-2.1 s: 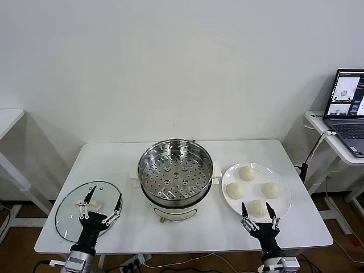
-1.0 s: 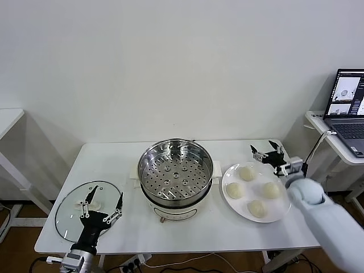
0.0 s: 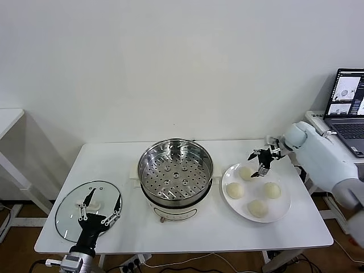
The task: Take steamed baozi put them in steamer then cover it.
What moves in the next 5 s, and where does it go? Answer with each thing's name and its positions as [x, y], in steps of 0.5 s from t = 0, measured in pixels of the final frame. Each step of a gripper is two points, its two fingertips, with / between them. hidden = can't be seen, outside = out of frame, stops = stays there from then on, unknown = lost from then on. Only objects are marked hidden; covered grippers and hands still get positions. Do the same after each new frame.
white baozi: [247, 173] [247, 173] [233, 161] [218, 149] [203, 137] [188, 148] [175, 157] stops
robot's left gripper: [93, 190]/[119, 196] [93, 190]/[119, 196] [92, 189]/[119, 195] [93, 188]/[120, 194] [92, 188]/[119, 194] [89, 185]/[117, 191] [88, 185]/[115, 190] [85, 184]/[113, 189] [87, 184]/[115, 189] stops
robot's right gripper: [252, 163]/[255, 180] [251, 166]/[255, 183] [250, 164]/[254, 177] [230, 138]/[240, 150] [191, 137]/[207, 143] [174, 150]/[190, 153] [171, 158]/[187, 160] [172, 154]/[192, 158] [210, 135]/[226, 149] [235, 159]/[244, 176] [236, 177]/[242, 195]

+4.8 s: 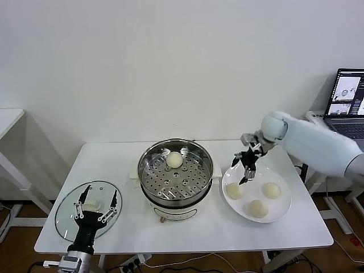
white baozi: [235, 191] [235, 191] [235, 191] [214, 178] [193, 165] [175, 157] [167, 165] [159, 173] [155, 176] stops
robot's right gripper: [236, 171]/[243, 189] [236, 182]/[241, 199] [237, 185]/[241, 199] [234, 160]/[239, 173] [199, 141]/[207, 154] [169, 158]/[177, 170] [158, 170]/[164, 182] [155, 166]/[163, 184] [187, 150]/[198, 168] [248, 165]/[259, 183] [258, 191]/[268, 210]

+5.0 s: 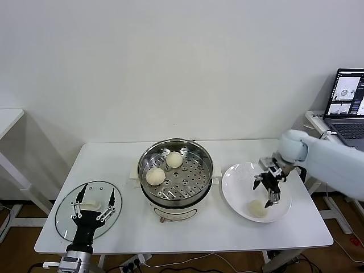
white baozi: [258, 208] [258, 208] [253, 196] [221, 182] [189, 169] [183, 178] [177, 188] stops
robot's right gripper: [258, 191]/[268, 210] [256, 200]/[266, 218] [250, 188]/[258, 202] [216, 151]/[231, 162] [182, 171]/[200, 172] [172, 189]/[190, 185] [170, 194]/[191, 188] [178, 172]/[202, 171] [238, 145]/[253, 161] [270, 166]/[278, 184] [274, 180]/[279, 198]

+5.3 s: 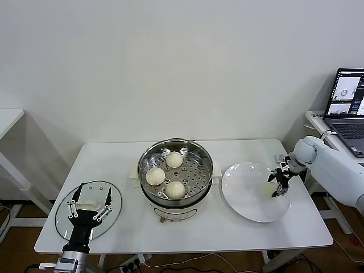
white baozi: [271, 190] [250, 173] [230, 157] [204, 157] [192, 167] [192, 171] stops
robot's left gripper: [82, 184]/[110, 189] [84, 184]/[112, 189] [86, 185]/[114, 190] [85, 184]/[113, 189] [84, 184]/[112, 189] [83, 184]/[111, 189] [82, 184]/[111, 189] [77, 180]/[106, 185] [69, 174]/[97, 181] [74, 187]/[92, 198] [75, 202]/[87, 213]
robot's right gripper: [272, 182]/[276, 198] [271, 175]/[275, 189] [237, 147]/[244, 161] [202, 150]/[210, 163] [192, 162]/[200, 175] [192, 166]/[200, 178] [190, 161]/[201, 177] [182, 123]/[186, 145] [228, 85]/[210, 101] [262, 129]/[240, 134] [263, 155]/[242, 157]

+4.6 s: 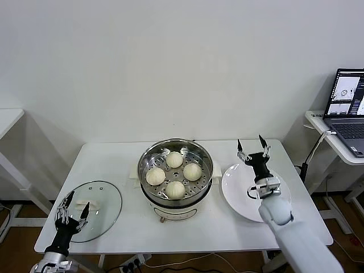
glass lid with white handle: [89, 212] [89, 212] [89, 212] [89, 212] [89, 212] [87, 212] [85, 212] [83, 179] [121, 156] [162, 162] [172, 166]
robot's left gripper: [74, 191]/[90, 202] [75, 202]/[86, 213] [79, 197]/[87, 208] [82, 192]/[90, 203] [84, 189]/[91, 200] [87, 193]/[90, 198] [85, 195]/[86, 197] [66, 161]/[68, 163] [111, 134]/[114, 136] [157, 140]/[158, 142] [169, 144]/[170, 147]
robot's right gripper: [263, 137]/[241, 141] [262, 159]/[241, 161] [260, 169]/[239, 170] [259, 173]/[239, 175] [258, 173]/[237, 175] [257, 173]/[236, 174] [255, 173]/[234, 175] [254, 173]/[233, 175] [257, 175]/[236, 176] stops

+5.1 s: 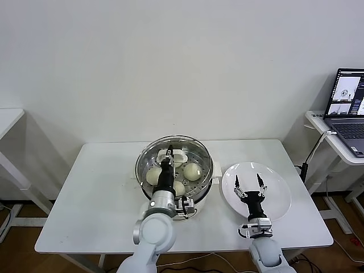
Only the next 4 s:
robot's left gripper: [171, 145]/[171, 147] [176, 145]/[176, 148] [176, 147]/[176, 150] [176, 149]/[176, 151] [175, 149]/[175, 154] [175, 145]/[176, 159] [154, 143]/[161, 160] [112, 149]/[133, 162] [94, 161]/[119, 168]
robot's right gripper: [260, 175]/[239, 177] [259, 175]/[238, 176] [259, 175]/[238, 176] [259, 174]/[238, 176] [259, 174]/[238, 175] [258, 173]/[237, 174] [261, 173]/[240, 174] [268, 179]/[247, 177] [270, 184]/[249, 182]

